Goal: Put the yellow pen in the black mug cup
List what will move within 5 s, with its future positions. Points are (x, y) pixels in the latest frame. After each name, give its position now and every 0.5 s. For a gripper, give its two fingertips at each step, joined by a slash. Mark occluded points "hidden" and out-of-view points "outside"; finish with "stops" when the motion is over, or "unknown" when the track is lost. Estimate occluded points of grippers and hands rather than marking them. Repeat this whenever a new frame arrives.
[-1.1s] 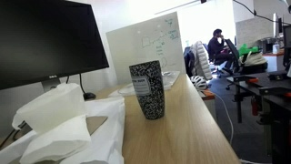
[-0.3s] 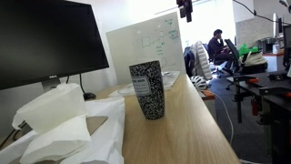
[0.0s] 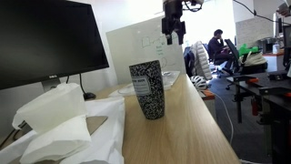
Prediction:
yellow pen: hidden hidden hidden hidden hidden hidden (143, 58) (136, 46) (135, 40) (131, 44) (141, 52)
gripper: (180, 45)/(170, 45) (171, 74)/(155, 77) (169, 87)/(151, 91) (162, 95)/(153, 96) (158, 91)/(155, 91) (151, 72)/(148, 72) (140, 51)/(136, 52) (132, 38)/(128, 38) (129, 29)/(124, 29) (125, 29)/(120, 29) (135, 38)/(130, 39)

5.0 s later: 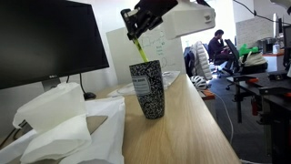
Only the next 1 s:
yellow pen: (141, 52) (147, 58) hidden
gripper: (135, 38)/(130, 39) (141, 44)/(133, 46) (148, 32)/(125, 37)

